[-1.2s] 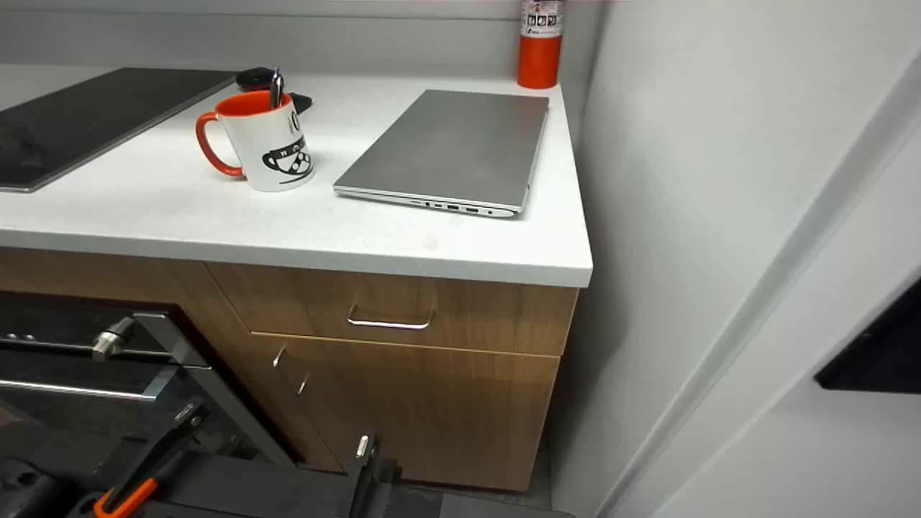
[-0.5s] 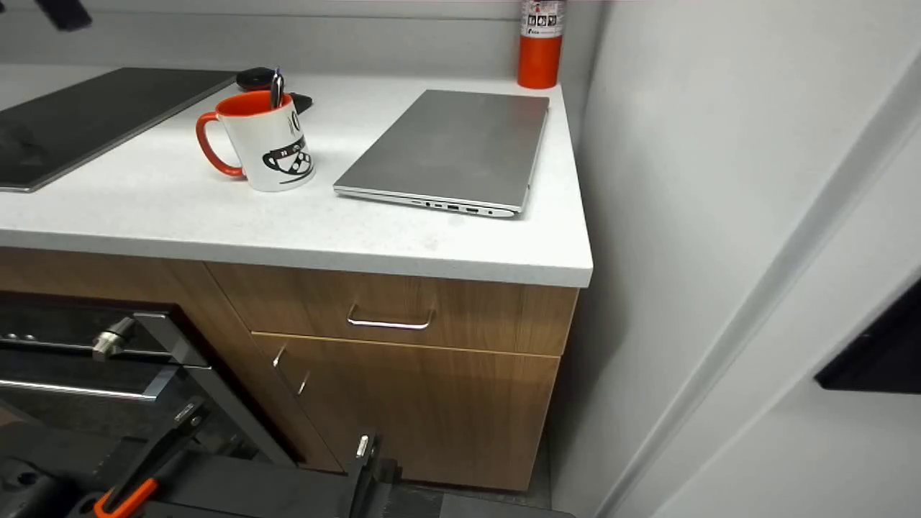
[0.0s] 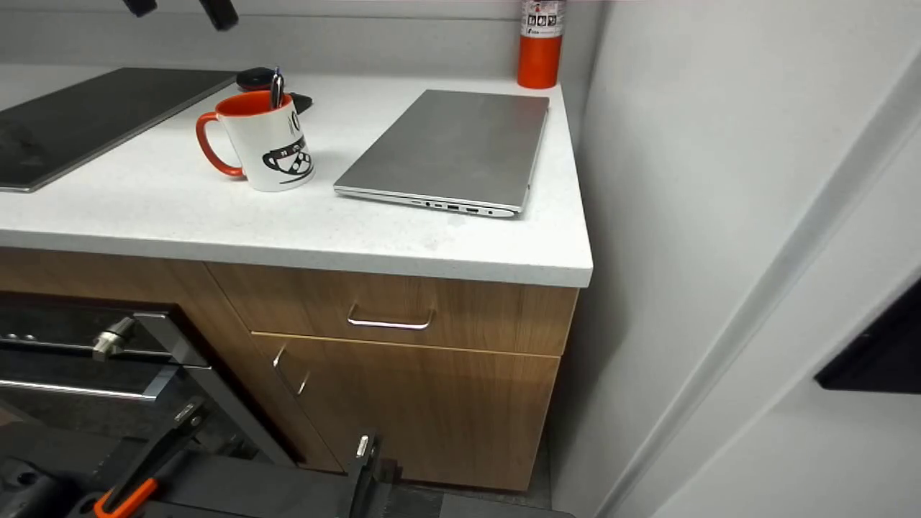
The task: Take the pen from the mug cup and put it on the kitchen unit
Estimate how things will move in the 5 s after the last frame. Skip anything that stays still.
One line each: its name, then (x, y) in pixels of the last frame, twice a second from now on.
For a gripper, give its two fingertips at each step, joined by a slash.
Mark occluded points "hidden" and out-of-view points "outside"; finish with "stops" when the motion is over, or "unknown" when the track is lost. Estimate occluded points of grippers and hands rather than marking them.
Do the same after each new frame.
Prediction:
black pen: (273, 124) (273, 124) (273, 124) (273, 124) (273, 124) (273, 125) (270, 119) (241, 70) (182, 28) (167, 54) (188, 116)
gripper: (224, 23)/(146, 10) (225, 37)/(149, 24) (256, 69)/(187, 55) (286, 79)/(224, 62) (305, 86)/(254, 71) (299, 86)/(284, 81) (298, 84)/(292, 82) (269, 18)/(262, 16) outside (192, 16)/(184, 12) (213, 88)/(206, 85)

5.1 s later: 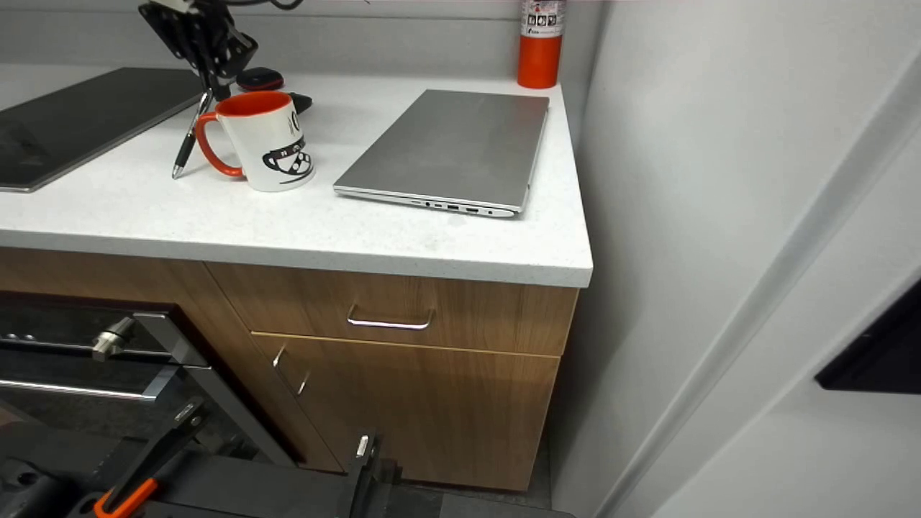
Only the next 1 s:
black pen: (193, 132) (222, 161) (220, 161)
gripper: (223, 99)/(216, 96) (250, 111)/(222, 102) (261, 103)/(201, 85)

